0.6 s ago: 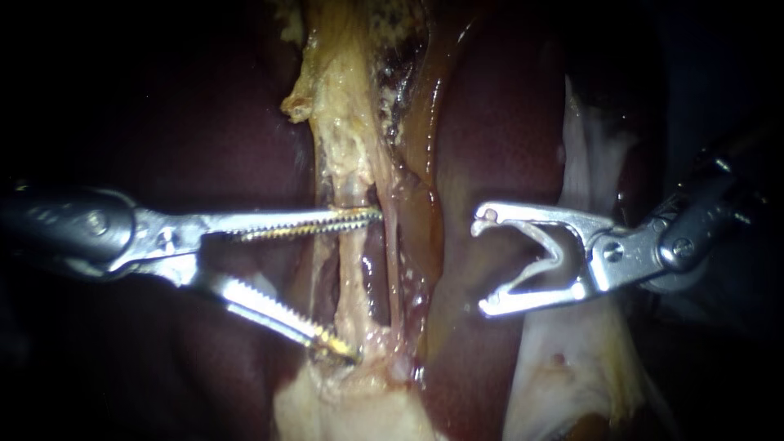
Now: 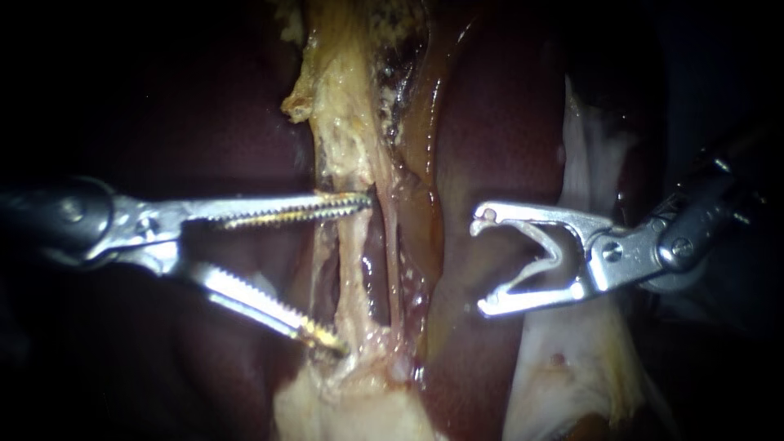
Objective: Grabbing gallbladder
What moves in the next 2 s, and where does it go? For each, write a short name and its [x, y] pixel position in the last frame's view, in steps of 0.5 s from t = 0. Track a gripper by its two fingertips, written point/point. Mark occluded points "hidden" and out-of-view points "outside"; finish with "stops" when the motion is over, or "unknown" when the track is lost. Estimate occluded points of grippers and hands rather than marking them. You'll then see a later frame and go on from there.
left gripper: [374, 198]/[348, 352] [295, 83]/[301, 211] [274, 44]/[295, 147] [291, 56]/[316, 134] [308, 69]/[336, 121]

